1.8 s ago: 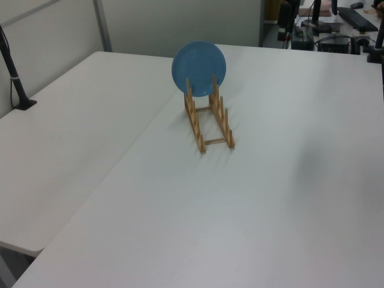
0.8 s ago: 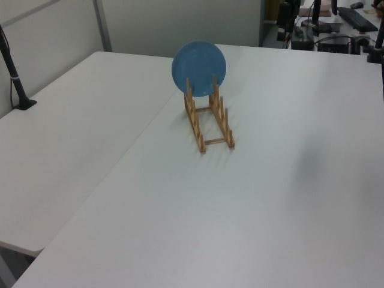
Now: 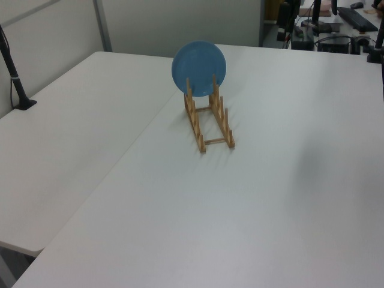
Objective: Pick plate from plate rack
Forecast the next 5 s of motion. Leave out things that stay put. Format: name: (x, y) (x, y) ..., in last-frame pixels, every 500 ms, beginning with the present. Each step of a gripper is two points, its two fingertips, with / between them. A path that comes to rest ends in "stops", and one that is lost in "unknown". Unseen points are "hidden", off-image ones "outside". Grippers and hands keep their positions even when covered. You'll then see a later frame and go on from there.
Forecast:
gripper: (288, 33)/(281, 41) (288, 33)/(281, 41) (288, 33)/(281, 41) (288, 32)/(280, 41) (284, 31)/(275, 39) (269, 29)/(260, 39) (245, 27)/(233, 37) (228, 38)/(214, 45) (223, 44)/(211, 49) (219, 48)/(210, 52) (216, 50)/(212, 52)

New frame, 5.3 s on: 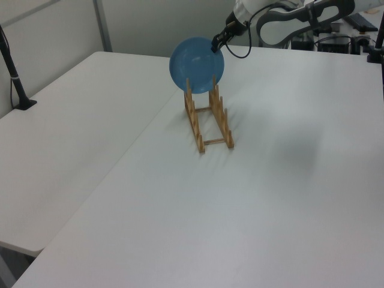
blue plate: (197, 65) (193, 50) (207, 41) (237, 60) (289, 75) (295, 103) (296, 120) (296, 127) (294, 131) stops
gripper: (216, 49)/(213, 51) (215, 39)/(213, 39) (226, 26)/(225, 27) (251, 41)/(249, 42) (286, 55)/(285, 56) (292, 86)/(293, 86) (292, 104)/(292, 104) (292, 112)/(292, 113) (292, 105)/(292, 109) (296, 51)/(292, 53) (302, 29)/(289, 29)

